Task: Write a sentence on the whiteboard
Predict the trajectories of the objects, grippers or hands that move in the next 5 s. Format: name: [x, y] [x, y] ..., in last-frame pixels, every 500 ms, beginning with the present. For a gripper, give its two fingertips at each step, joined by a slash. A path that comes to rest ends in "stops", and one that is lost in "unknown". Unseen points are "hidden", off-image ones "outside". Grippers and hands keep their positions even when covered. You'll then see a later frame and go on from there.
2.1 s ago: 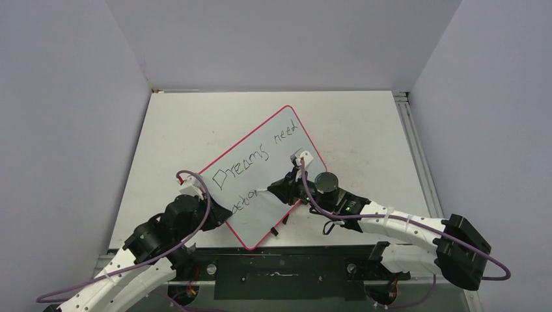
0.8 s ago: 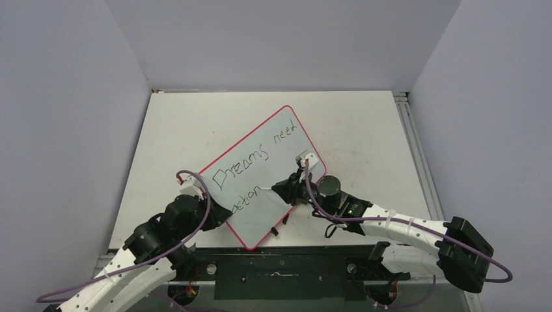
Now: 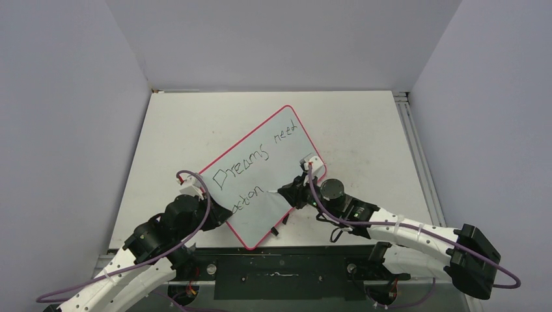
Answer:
white marker pen: [279, 190] [282, 186] [282, 184] [281, 182] [281, 182] [281, 181] [280, 181] [281, 179] [283, 180] [287, 183] [289, 180]
robot's right gripper: [279, 189]/[282, 187] [282, 185]/[285, 182] [280, 181]/[283, 179] [280, 179]/[283, 178] [281, 181]/[284, 179] [281, 181]/[284, 179] [280, 179]/[283, 177] [281, 177]/[284, 175] [282, 176]/[285, 174] [286, 181]/[289, 179] [288, 177]/[292, 175]

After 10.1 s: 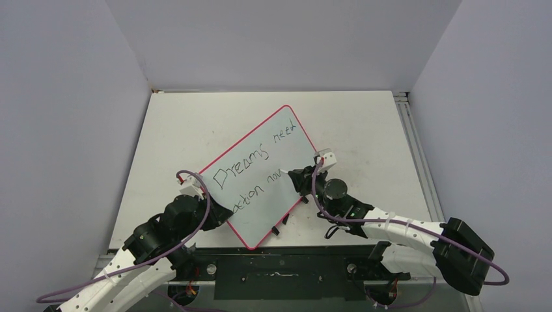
white marker pen: [291, 174] [295, 178] [294, 174] [293, 169] [298, 171] [298, 176] [299, 175] [303, 171] [307, 167] [323, 167] [340, 170]
robot's left gripper: [227, 213]/[230, 212] [227, 213]/[231, 212] [227, 213]/[231, 212] [227, 213]/[231, 212] [227, 213]/[231, 212] [227, 213]/[231, 212] [227, 213]/[231, 212] [218, 216]/[230, 213] [195, 212]/[211, 210] [235, 186]/[251, 192] [285, 207]/[299, 216]
robot's right gripper: [290, 171]/[294, 170] [295, 176]/[298, 175] [294, 172]/[298, 171] [291, 166]/[295, 165] [299, 165]/[303, 164] [297, 173]/[301, 172] [297, 173]/[300, 172] [303, 168]/[307, 167] [306, 164]/[310, 162] [321, 164]/[325, 163] [338, 169]/[343, 168]

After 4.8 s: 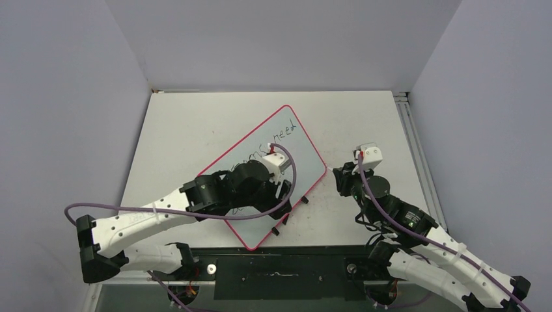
white marker pen: [336, 171] [348, 170] [347, 170] [345, 170] [344, 169] stops
robot's left gripper: [276, 198]/[290, 207] [294, 221]/[309, 231] [293, 224]/[306, 233] [288, 225]/[298, 231] [284, 223]/[294, 229] [283, 223]/[293, 229] [285, 221]/[295, 228] [291, 222]/[300, 228] [286, 220]/[294, 224] [286, 218]/[293, 221] [288, 216]/[293, 218]
robot's right gripper: [335, 169]/[339, 168] [347, 167]/[351, 167] [346, 168]/[350, 167] [344, 168]/[349, 167] [343, 167]/[347, 167] [341, 168]/[346, 167] stops

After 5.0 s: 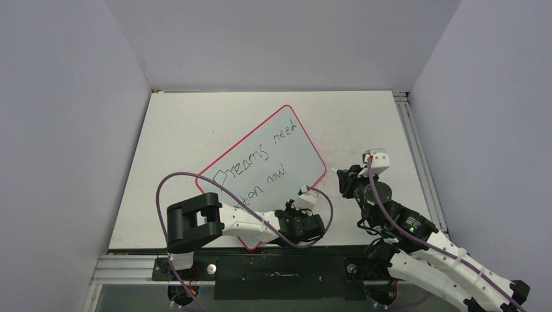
white marker pen: [341, 172] [341, 172] [341, 172] [344, 172] [345, 172] [345, 172] [346, 172] [348, 172] [352, 172] [353, 171] [339, 169]
robot's left gripper: [289, 216]/[293, 218] [294, 227]/[297, 229] [289, 226]/[298, 231] [291, 219]/[300, 223] [290, 217]/[299, 221] [292, 217]/[299, 220] [294, 219]/[301, 222] [296, 219]/[299, 220] [294, 217]/[296, 218] [305, 189]/[307, 190] [298, 161]/[300, 161]
robot's right gripper: [339, 170]/[343, 170] [340, 170]/[344, 170] [340, 170]/[344, 170] [344, 170]/[348, 169] [344, 170]/[349, 169] [344, 170]/[348, 170] [344, 171]/[348, 171] [347, 170]/[351, 170] [353, 169]/[357, 169] [354, 168]/[358, 168] [335, 166]/[339, 165]

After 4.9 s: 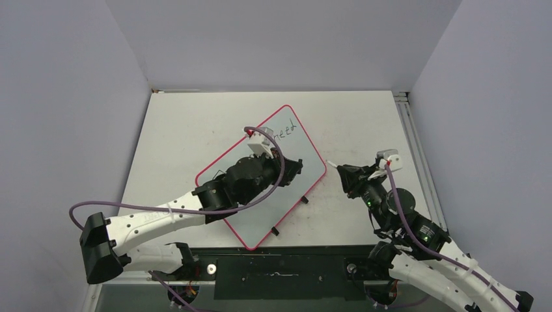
white marker pen: [341, 169] [327, 167] [320, 160] [309, 158] [307, 157] [306, 156] [305, 156] [305, 156] [304, 157] [315, 159] [325, 159]
black marker cap: [300, 166] [294, 153] [281, 135] [278, 132] [278, 134] [279, 134] [279, 134] [280, 134] [280, 134] [270, 133] [260, 137]
robot's left gripper: [299, 163]/[301, 163] [293, 149]/[294, 149] [279, 131]/[280, 131] [276, 129]/[276, 128] [276, 131]/[276, 130] [276, 131]/[276, 130] [278, 132]/[278, 131] [277, 130]/[277, 130] [278, 130]/[277, 130] [266, 129]/[266, 128] [256, 133]/[256, 132]
robot's right gripper: [339, 166]/[343, 165] [326, 164]/[329, 162] [319, 156]/[322, 154] [306, 158]/[309, 155] [306, 154]/[310, 151] [304, 154]/[308, 151] [305, 154]/[308, 151] [304, 154]/[307, 151] [303, 154]/[307, 151] [316, 157]/[319, 154] [324, 154]/[328, 152]

